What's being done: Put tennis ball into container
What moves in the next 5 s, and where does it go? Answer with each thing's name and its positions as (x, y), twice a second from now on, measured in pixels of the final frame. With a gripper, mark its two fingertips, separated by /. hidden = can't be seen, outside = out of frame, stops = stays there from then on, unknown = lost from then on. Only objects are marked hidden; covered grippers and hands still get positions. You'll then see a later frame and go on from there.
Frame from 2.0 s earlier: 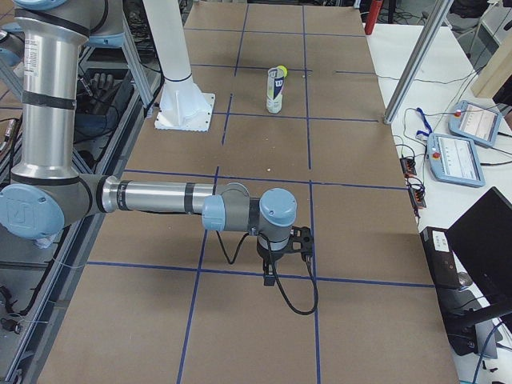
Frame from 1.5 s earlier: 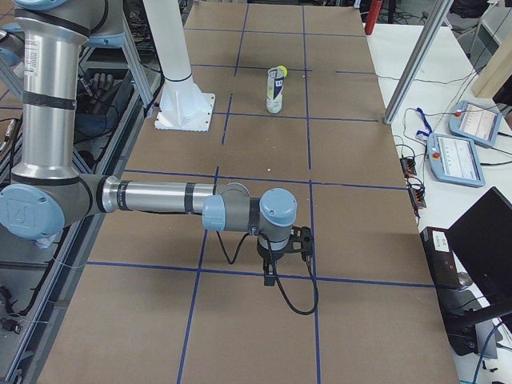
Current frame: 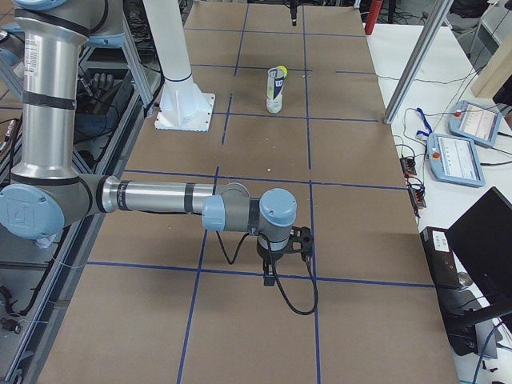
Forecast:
yellow tennis ball: (281, 72) (281, 72) (281, 72) (281, 72) (281, 72) (281, 72) (281, 72) (282, 68) (287, 49) (288, 39) (285, 43)
robot's left gripper: (293, 24)/(293, 30) (287, 45)/(288, 51) (284, 63)/(285, 70) (279, 69)/(281, 77) (278, 72)/(278, 81) (278, 73)/(279, 82) (279, 74)/(279, 83) (280, 71)/(281, 77) (285, 51)/(286, 57) (284, 42)/(286, 48) (283, 49)/(287, 55)

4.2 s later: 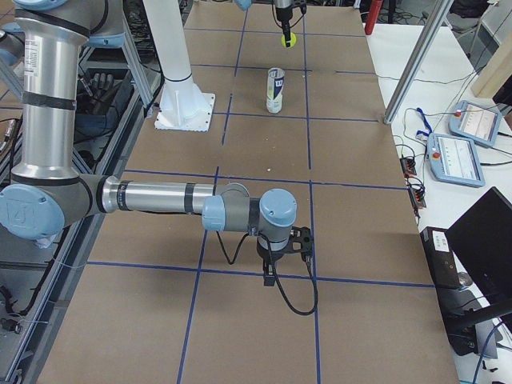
yellow tennis ball: (289, 40) (287, 38) (285, 48) (282, 60) (280, 65) (278, 70) (277, 75) stops
robot's left gripper: (286, 44)/(287, 50) (283, 43)/(286, 49) (282, 55)/(286, 61) (279, 63)/(283, 70) (276, 66)/(280, 73) (276, 65)/(280, 73) (276, 62)/(280, 72) (287, 48)/(287, 58) (305, 24)/(302, 33) (305, 1)/(302, 9) outside

